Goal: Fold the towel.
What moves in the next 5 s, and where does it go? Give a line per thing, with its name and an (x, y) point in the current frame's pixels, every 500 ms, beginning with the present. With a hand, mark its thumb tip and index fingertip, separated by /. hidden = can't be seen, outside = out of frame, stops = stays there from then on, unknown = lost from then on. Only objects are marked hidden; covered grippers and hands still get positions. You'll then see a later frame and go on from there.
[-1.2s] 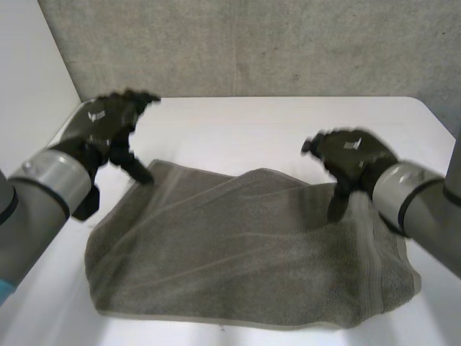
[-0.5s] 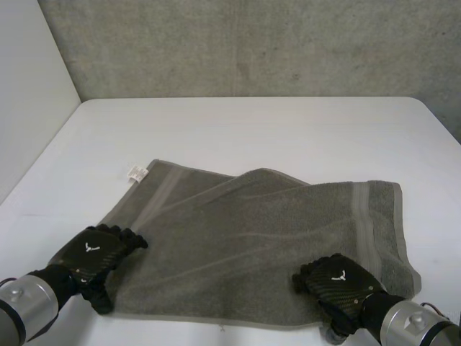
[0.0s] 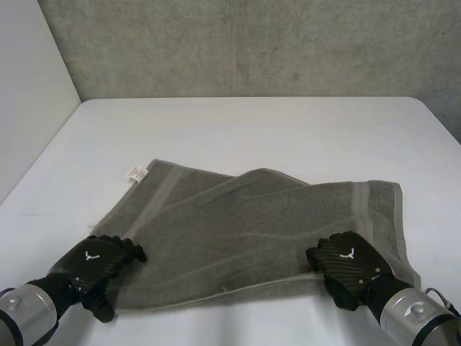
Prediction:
grey towel: (246, 241) (246, 238) (246, 232) (252, 84) (242, 124) (237, 165) (238, 169) (238, 165) (239, 164) (239, 169) (248, 206)
left hand: (109, 318)/(144, 259) (114, 302)/(133, 274) (116, 256)/(126, 241) outside (137, 196)/(144, 183) (127, 202)/(135, 190) (122, 204)/(129, 192) (122, 201)/(130, 189) (123, 205)/(130, 194) (119, 221)/(125, 211) (100, 261)/(109, 250)
right hand: (328, 283)/(314, 267) (332, 274)/(322, 260) (342, 258)/(330, 244) outside (326, 187)/(313, 171) (339, 204)/(335, 173) (346, 215)/(348, 183) (357, 201)/(355, 177) (369, 191)/(362, 174) (372, 190)/(363, 175) (416, 235)/(394, 215)

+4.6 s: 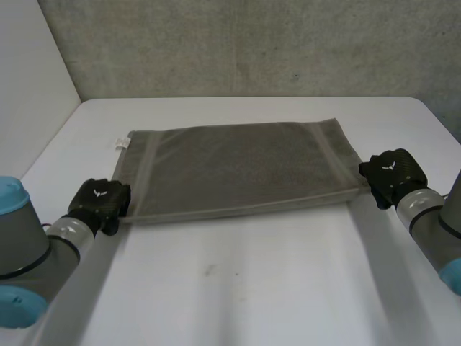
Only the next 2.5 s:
grey towel: (238, 169) (250, 215) (246, 199) (243, 187) stops
left hand: (117, 224)/(124, 214) (95, 270)/(105, 259) (113, 212)/(122, 200) (128, 165)/(137, 147) (130, 168)/(145, 116) (135, 194)/(148, 127)
right hand: (373, 190)/(364, 174) (426, 246)/(401, 226) (383, 194)/(365, 177) (350, 151)/(337, 130) (360, 140)/(342, 90) (382, 195)/(371, 166)

